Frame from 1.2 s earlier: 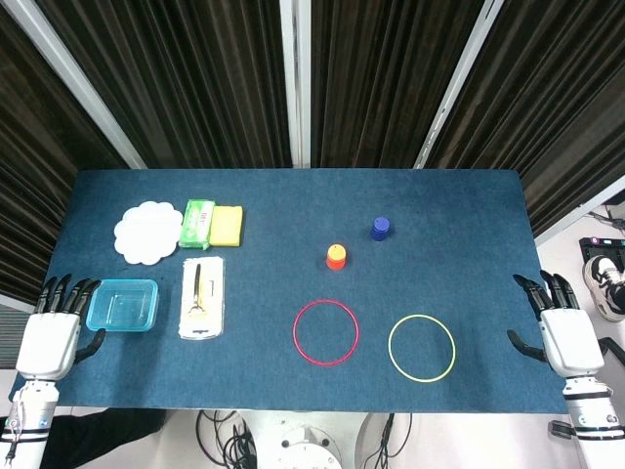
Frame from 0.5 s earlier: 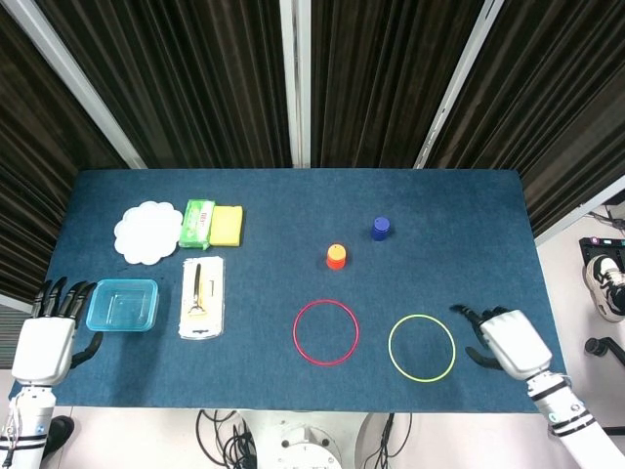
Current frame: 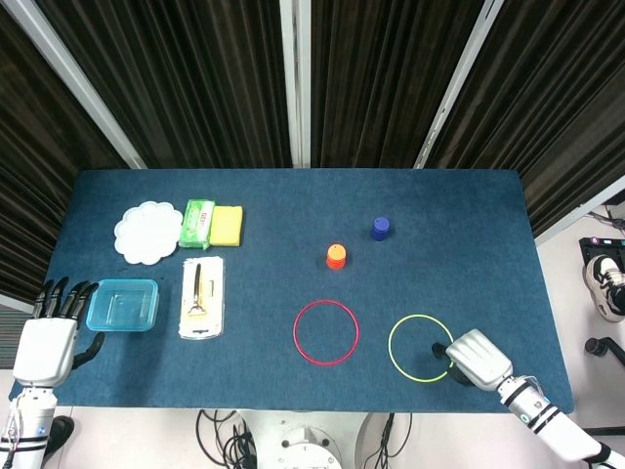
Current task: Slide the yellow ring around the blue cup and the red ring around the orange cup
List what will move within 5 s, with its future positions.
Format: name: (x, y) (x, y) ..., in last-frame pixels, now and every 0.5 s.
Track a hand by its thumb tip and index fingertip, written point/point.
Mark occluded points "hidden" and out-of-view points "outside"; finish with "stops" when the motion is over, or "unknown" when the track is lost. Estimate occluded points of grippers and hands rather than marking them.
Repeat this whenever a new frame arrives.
yellow ring: (422, 348) (422, 348) (423, 346) (426, 330) (420, 282) (399, 233) (390, 226) stops
red ring: (326, 332) (326, 332) (326, 332) (326, 332) (326, 332) (326, 332) (326, 332) (326, 332) (326, 332) (327, 329) (335, 318)
right robot hand: (447, 367)/(436, 354) (447, 366)/(440, 359) (448, 366)/(443, 360) (449, 356)/(442, 348) (438, 311)/(433, 303) (418, 263)/(412, 254) (412, 258)/(401, 234) (398, 295)/(383, 273) (377, 340)/(363, 329) (355, 340)/(346, 335) (355, 334)/(348, 328)

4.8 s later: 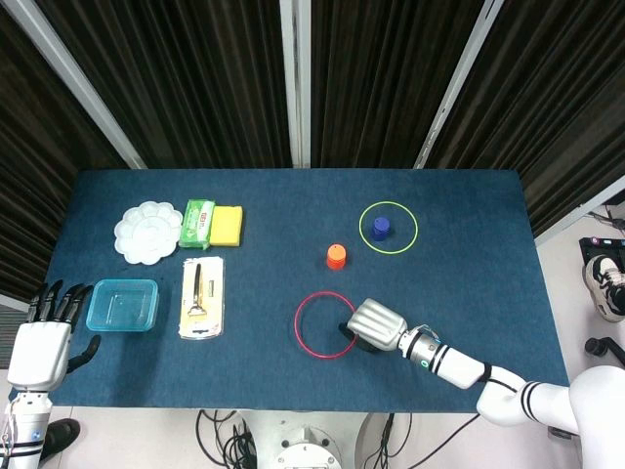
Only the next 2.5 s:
red ring: (327, 324) (347, 309) (359, 268) (346, 261) (329, 264) (330, 264)
right robot hand: (353, 339)/(346, 334) (358, 325)/(352, 319) (372, 293)/(365, 283) (359, 279)/(352, 271) (357, 285)/(342, 268) (458, 311)/(457, 264)

